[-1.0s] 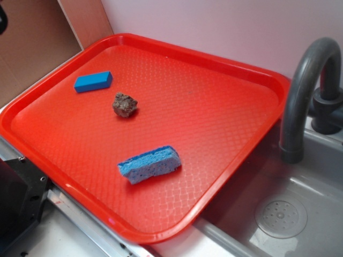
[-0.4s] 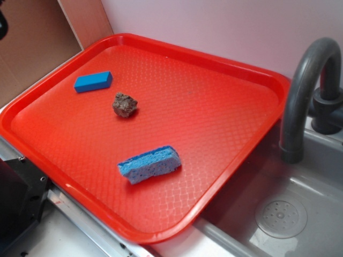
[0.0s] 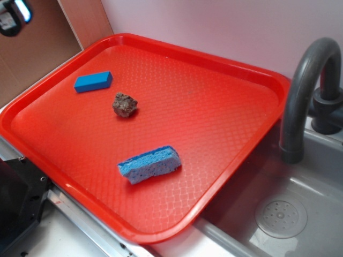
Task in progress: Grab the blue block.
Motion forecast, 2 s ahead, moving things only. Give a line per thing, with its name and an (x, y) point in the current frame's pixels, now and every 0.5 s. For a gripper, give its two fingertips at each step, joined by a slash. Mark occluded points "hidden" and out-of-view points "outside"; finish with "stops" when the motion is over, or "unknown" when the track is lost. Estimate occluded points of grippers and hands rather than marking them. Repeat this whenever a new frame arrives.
robot's right gripper: (34, 20)/(30, 30) (65, 32)/(61, 50) (80, 51)/(78, 67) (96, 72)/(91, 90) (102, 79)/(96, 95)

